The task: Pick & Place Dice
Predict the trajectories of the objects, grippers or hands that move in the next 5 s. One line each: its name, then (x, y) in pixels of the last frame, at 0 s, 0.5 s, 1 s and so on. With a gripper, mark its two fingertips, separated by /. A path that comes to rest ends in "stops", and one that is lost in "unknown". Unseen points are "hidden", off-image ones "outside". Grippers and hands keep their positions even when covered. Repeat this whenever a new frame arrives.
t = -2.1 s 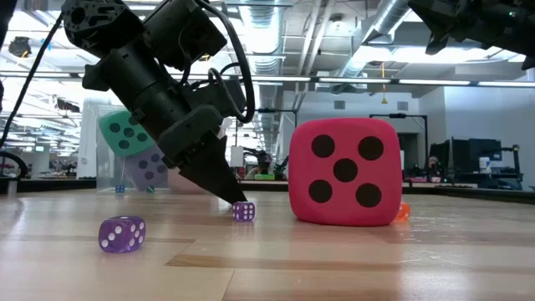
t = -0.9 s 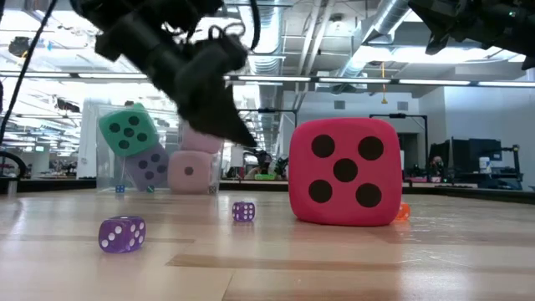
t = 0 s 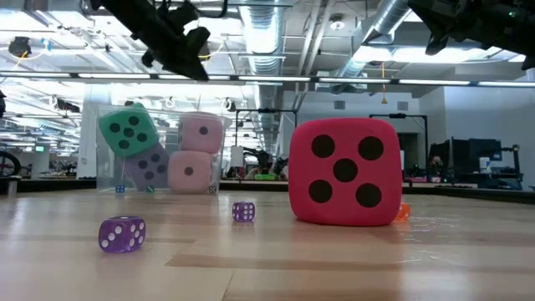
robot's left gripper: (204, 79)/(207, 78) (171, 107)/(175, 107) (168, 107)/(176, 107) (166, 107)/(179, 108) (170, 107)/(182, 107) (212, 80)/(219, 75) (232, 27)/(232, 16) (227, 12)/outside (239, 89)/(232, 80) (239, 119)/(231, 113) (245, 122)/(233, 111)

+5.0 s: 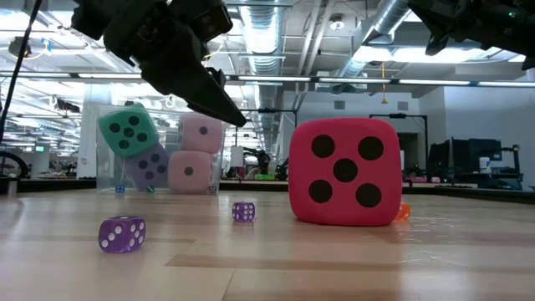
small purple die: (243, 212) (243, 212) (243, 212) (243, 212) (245, 212) (246, 212) (248, 208) (250, 191) (249, 115) (225, 84) (206, 85)
robot's left gripper: (245, 122)/(233, 111) (252, 130)/(238, 118) (248, 193)/(222, 193) (258, 211)/(229, 210) (255, 211)/(235, 210) (250, 211)/(241, 211) (248, 211)/(243, 211) (253, 193)/(250, 192) (252, 118)/(251, 116) (225, 85)/(226, 83) (206, 86)/(208, 86)

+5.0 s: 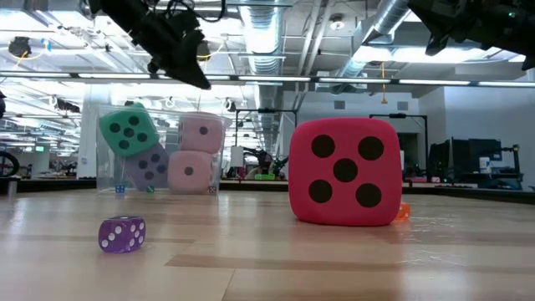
robot's left gripper: (206, 86)/(208, 86) (174, 109)/(177, 109) (166, 113)/(170, 113) (164, 113)/(173, 113) (170, 110)/(179, 109) (173, 108)/(180, 108) (197, 92)/(200, 91) (223, 38)/(223, 38) (222, 62)/(222, 62) outside (199, 84)/(199, 84)
robot's right gripper: (407, 4)/(407, 4) (407, 4)/(407, 4) (407, 4)/(407, 4) (407, 4)/(407, 4) (407, 4)/(407, 4) (407, 3)/(407, 3) outside stops

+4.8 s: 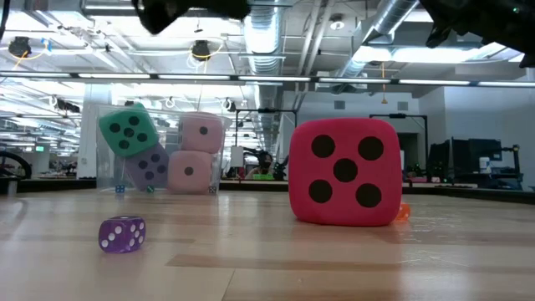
small purple die: (122, 234) (122, 234) (122, 234) (122, 234) (122, 234) (122, 234) (122, 234) (121, 235) (120, 237) (137, 170) (170, 99)
robot's left gripper: (247, 6)/(247, 6) (180, 105)/(180, 105) (154, 131)/(147, 123) (188, 126)/(168, 87) (174, 162)/(135, 136) (158, 231)/(99, 247) (138, 239)/(95, 250) (123, 244)/(105, 248) (123, 243)/(111, 246) (142, 237)/(134, 238) (175, 100)/(173, 97)

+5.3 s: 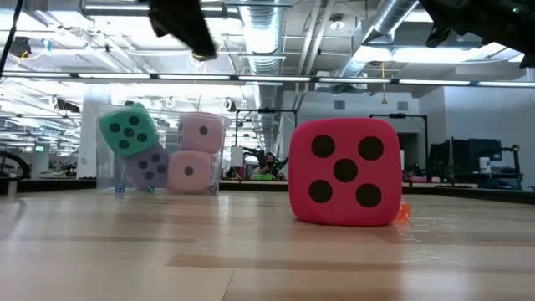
small purple die: (205, 53) (195, 63) (176, 84) (155, 105) hidden hidden hidden hidden hidden hidden hidden
robot's left gripper: (211, 59)/(212, 56) (210, 54)/(213, 53) (178, 82)/(181, 83) (152, 109)/(157, 110) (154, 109)/(162, 111) (193, 101)/(193, 101) (230, 82)/(230, 82) (207, 57)/(207, 57) (172, 26)/(172, 25) (169, 30)/(169, 30) (169, 30)/(169, 30)
robot's right gripper: outside outside outside outside outside outside (407, 6)/(407, 6) (398, 29)/(398, 29) (397, 33)/(397, 33) (373, 39)/(373, 39) (349, 56)/(349, 56)

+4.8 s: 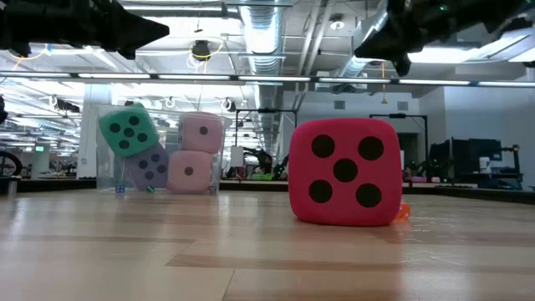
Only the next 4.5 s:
large hot-pink foam die: (345, 171) (345, 171) (345, 171) (340, 171) (313, 171) (302, 171) stops
robot's right gripper: (357, 55)/(357, 55) (343, 74)/(343, 74) (391, 145)/(391, 145) (395, 179)/(395, 179) (355, 145)/(355, 145) (340, 129)/(340, 129) (391, 143)/(391, 143) (393, 136)/(393, 145) (378, 158)/(379, 166) (386, 206)/(384, 206)

